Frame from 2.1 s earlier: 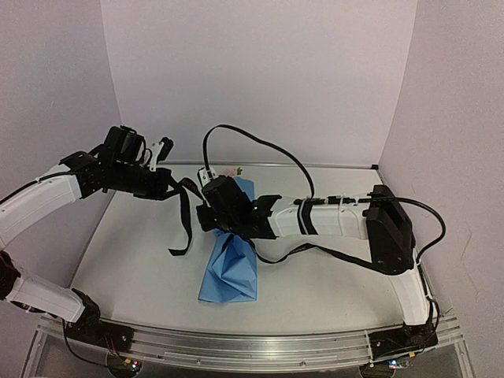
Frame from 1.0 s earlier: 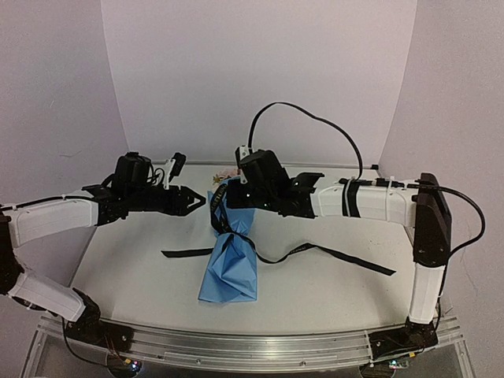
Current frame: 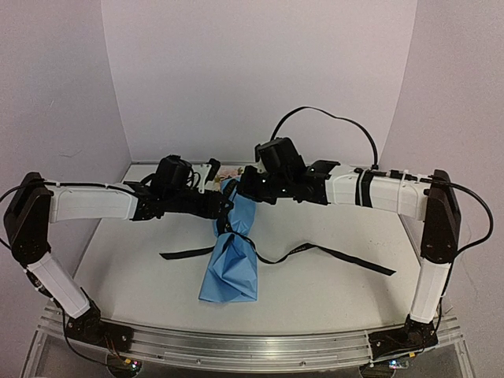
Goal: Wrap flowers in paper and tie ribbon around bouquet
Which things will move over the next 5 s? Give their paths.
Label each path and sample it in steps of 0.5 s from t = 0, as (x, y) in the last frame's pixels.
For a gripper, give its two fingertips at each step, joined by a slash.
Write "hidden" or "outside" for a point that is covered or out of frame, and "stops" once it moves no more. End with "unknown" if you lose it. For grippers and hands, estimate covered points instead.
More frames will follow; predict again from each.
black ribbon: (261, 240) (261, 241) (261, 241) (261, 241) (259, 244) (259, 244) (258, 241) (256, 239) (253, 237) (238, 234) (225, 231)
left gripper: (233, 203)/(232, 208) (234, 201)/(232, 208) (233, 203)/(232, 209) (232, 204)/(230, 209) (230, 212)/(229, 218) (233, 210)/(232, 215) (235, 210)/(233, 215) (236, 211)/(234, 216) (237, 212)/(235, 217) (237, 216)/(235, 220) (237, 220)/(235, 224)
right gripper: (237, 185)/(239, 190) (239, 187)/(240, 192) (239, 188)/(241, 193) (239, 188)/(241, 193) (261, 195)/(269, 202) (314, 235)/(339, 254) (323, 235)/(346, 252) (320, 223)/(335, 234) (315, 211)/(322, 218) (263, 194)/(268, 200) (218, 180)/(221, 185)

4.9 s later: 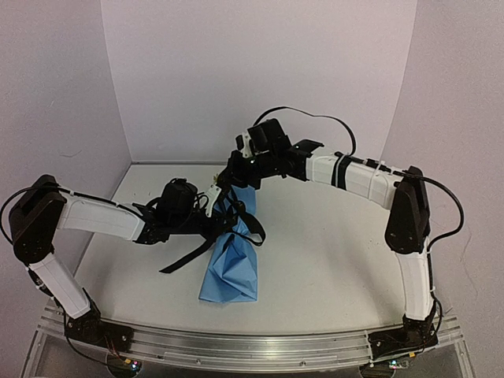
right gripper: (218, 180)/(221, 184) (214, 185)/(220, 190) (210, 184)/(230, 194) (227, 185)/(249, 194) (232, 200)/(244, 207) (236, 204)/(252, 210) (237, 205)/(252, 216) (238, 210)/(251, 222) stops

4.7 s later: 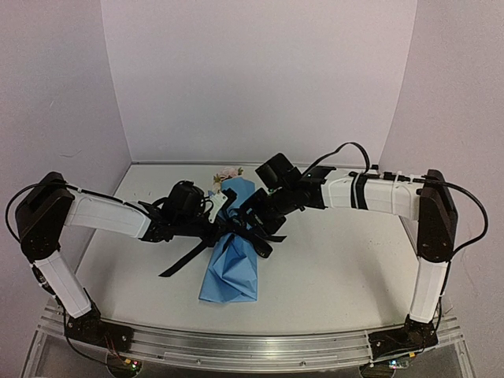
left gripper: (240, 223)/(239, 228) (240, 224)/(239, 228) (239, 223)/(237, 230) (228, 212)/(227, 217) (223, 205)/(221, 210) (230, 207)/(225, 214) (238, 210)/(229, 218) (239, 215)/(235, 220) (224, 206)/(221, 210) (205, 218)/(204, 223) (210, 218)/(206, 223)
right gripper: (239, 213)/(250, 226) (239, 210)/(250, 224) (242, 213)/(248, 220) (245, 215)/(250, 221) (247, 216)/(251, 221) (247, 216)/(251, 221) (247, 216)/(251, 221) (247, 216)/(251, 221) (247, 216)/(251, 221) (241, 208)/(245, 212) (241, 210)/(245, 214)

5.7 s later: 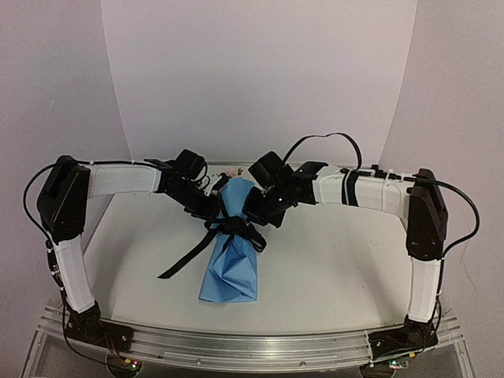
left gripper: (220, 216)/(213, 221) (221, 215)/(216, 220) (220, 214)/(217, 218) (203, 207)/(201, 214) (195, 202)/(192, 210) (209, 217)/(205, 224) (222, 225)/(217, 231) (228, 210)/(226, 214) (227, 213)/(225, 217) (214, 231)/(211, 235) (201, 249)/(197, 253)

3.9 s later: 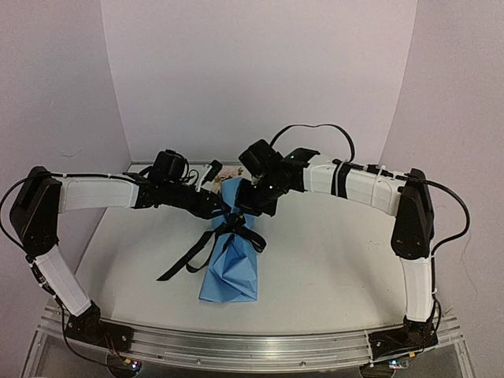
left gripper: (231, 208)/(229, 212) (218, 226)/(215, 230) (204, 244)/(200, 248) (194, 256)/(189, 260) (194, 243)/(191, 248) (211, 232)/(207, 238) (229, 227)/(224, 233) (234, 226)/(230, 233) (240, 226)/(235, 232) (234, 204)/(230, 210) (237, 208)/(234, 214)
right gripper: (237, 207)/(241, 212) (237, 207)/(241, 212) (237, 208)/(241, 212) (237, 208)/(241, 213) (237, 208)/(241, 213) (238, 203)/(242, 208) (240, 198)/(244, 202) stops

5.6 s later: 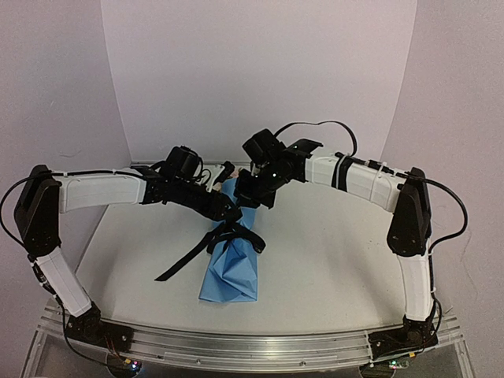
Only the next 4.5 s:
left gripper: (242, 213)/(239, 218) (241, 212)/(238, 217) (239, 211)/(236, 217) (230, 211)/(227, 217) (223, 202)/(220, 208) (220, 200)/(218, 206) (218, 200)/(215, 205) (215, 199)/(213, 205) (212, 199)/(209, 204) (208, 198)/(206, 204)
right gripper: (235, 199)/(239, 205) (235, 198)/(238, 204) (233, 195)/(238, 203) (236, 199)/(252, 207) (255, 213)/(272, 220) (243, 227)/(255, 235) (244, 224)/(253, 231) (244, 222)/(251, 227) (247, 216)/(251, 221) (272, 224)/(275, 228)

